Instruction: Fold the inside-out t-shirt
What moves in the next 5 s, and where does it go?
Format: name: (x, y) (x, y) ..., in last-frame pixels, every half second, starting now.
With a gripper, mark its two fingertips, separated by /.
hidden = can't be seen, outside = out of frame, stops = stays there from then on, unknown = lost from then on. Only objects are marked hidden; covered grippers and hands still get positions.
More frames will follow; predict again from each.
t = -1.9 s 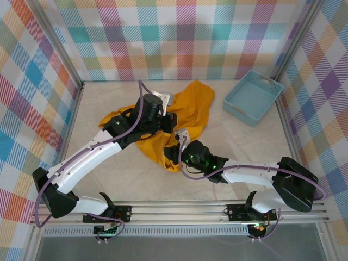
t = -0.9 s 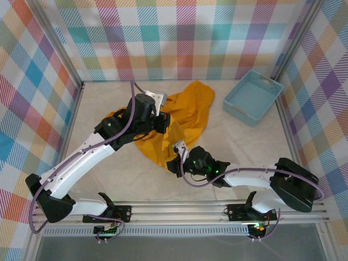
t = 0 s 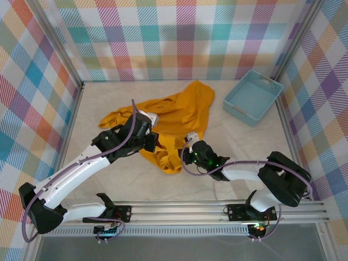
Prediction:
orange t-shirt: (167, 124) (167, 124) (169, 124) (170, 125) (170, 125) (170, 125) (170, 126) (173, 123) stops
robot's left gripper: (154, 137)/(155, 137) (154, 136)/(154, 136) (158, 136)/(158, 136) (172, 137)/(172, 138) (178, 135)/(178, 135) (180, 133)/(180, 133) (185, 120)/(185, 120) (188, 120)/(188, 120) (192, 118)/(193, 118) (196, 117)/(196, 117) (191, 109)/(191, 109)
robot's right gripper: (180, 148)/(184, 147) (180, 151)/(183, 150) (203, 132)/(204, 131) (200, 141)/(207, 140) (182, 152)/(184, 152) (178, 145)/(179, 145) (171, 147)/(173, 146) (165, 131)/(171, 129) (163, 119)/(172, 117) (159, 112)/(174, 114) (156, 114)/(172, 114)

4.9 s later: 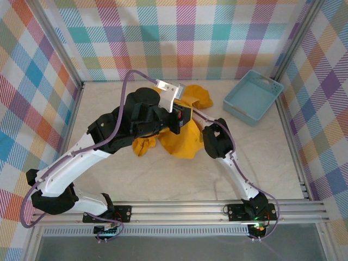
orange t-shirt: (174, 122) (173, 127) (170, 134) (165, 140) (163, 142) (167, 143) (171, 145) stops
robot's left gripper: (192, 110)/(192, 110) (170, 88)/(170, 88) (123, 88)/(123, 88) (126, 122)/(126, 122) (111, 133)/(111, 133) (120, 133)/(133, 130) (162, 136)/(178, 139) (172, 137)/(176, 137) (170, 139)/(170, 139) (131, 116)/(131, 116) (132, 137)/(141, 135)
robot's right gripper: (156, 113)/(172, 113) (169, 121)/(171, 121) (175, 137)/(175, 136) (168, 132)/(169, 132) (186, 119)/(186, 119) (190, 122)/(190, 122) (184, 126)/(184, 125) (182, 131)/(182, 131) (182, 141)/(184, 140) (207, 121)/(207, 121) (194, 151)/(195, 150)

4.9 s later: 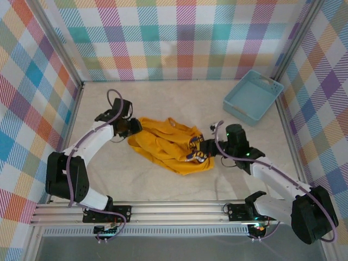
orange t-shirt: (172, 146) (172, 148) (171, 149) (172, 151) (173, 153) (172, 152) (174, 149) (182, 144) (190, 139) stops
robot's left gripper: (134, 130)/(139, 128) (150, 138)/(166, 136) (160, 133)/(175, 131) (163, 135)/(168, 134) (154, 140)/(154, 140) (151, 142)/(151, 142) (140, 93)/(140, 93) (146, 49)/(146, 49) (141, 141)/(141, 141) (122, 149)/(132, 146) (153, 145)/(169, 143)
robot's right gripper: (197, 145)/(197, 145) (191, 160)/(192, 160) (188, 167)/(188, 167) (187, 167)/(190, 165) (180, 133)/(190, 132) (174, 138)/(179, 138) (192, 93)/(192, 93) (222, 52)/(223, 52) (192, 137)/(193, 137) (169, 135)/(181, 131) (206, 145)/(218, 146)

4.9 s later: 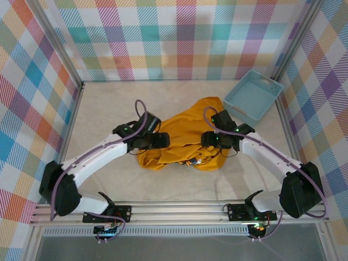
orange t-shirt: (188, 138) (185, 139) (183, 139) (182, 141) (183, 144) stops
robot's left gripper: (150, 143)/(165, 141) (164, 149)/(168, 149) (144, 131)/(144, 131) (162, 137)/(174, 138) (169, 142)/(180, 143) (172, 131)/(180, 131) (180, 149)/(189, 149) (177, 160)/(178, 159) (182, 164)/(182, 164) (182, 167)/(182, 167) (179, 172)/(180, 172)
robot's right gripper: (204, 141)/(217, 142) (209, 148)/(210, 148) (204, 128)/(205, 128) (190, 134)/(190, 134) (192, 146)/(193, 146) (207, 153)/(212, 153) (199, 144)/(206, 143) (201, 150)/(203, 150) (195, 146)/(199, 145) (192, 158)/(197, 157) (201, 152)/(202, 152)

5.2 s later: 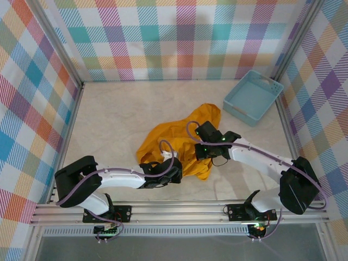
robot's left gripper: (178, 173)/(180, 173) (171, 163)/(182, 164) (179, 159)/(188, 161) (180, 165)/(180, 165) (180, 171)/(180, 171) (179, 171)/(179, 171) (178, 170)/(178, 170) (172, 165)/(177, 165) (179, 153)/(190, 156) (180, 154)/(181, 154) (172, 154)/(172, 154)
robot's right gripper: (200, 152)/(200, 152) (194, 149)/(194, 149) (203, 156)/(203, 156) (210, 158)/(211, 158) (189, 149)/(195, 146) (186, 160)/(194, 156) (189, 156)/(190, 156) (188, 148)/(189, 148) (187, 146)/(187, 145) (191, 141)/(192, 140) (184, 140)/(192, 136)

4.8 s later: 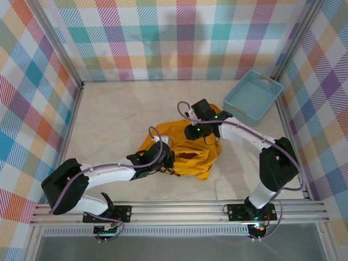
robot's left gripper: (173, 155)/(173, 155) (174, 152)/(174, 152) (171, 147)/(172, 147) (159, 140)/(168, 140) (171, 146)/(178, 145) (174, 143)/(174, 143) (166, 143)/(166, 143) (164, 142)/(164, 142) (161, 140)/(161, 140) (159, 144)/(159, 144) (164, 153)/(165, 153)
robot's right gripper: (187, 135)/(191, 133) (186, 153)/(196, 147) (188, 129)/(189, 129) (179, 132)/(181, 131) (175, 131)/(177, 131) (175, 130)/(178, 130) (176, 132)/(180, 131) (176, 141)/(184, 137) (188, 154)/(189, 153) (189, 152)/(189, 152) (198, 158)/(205, 157)

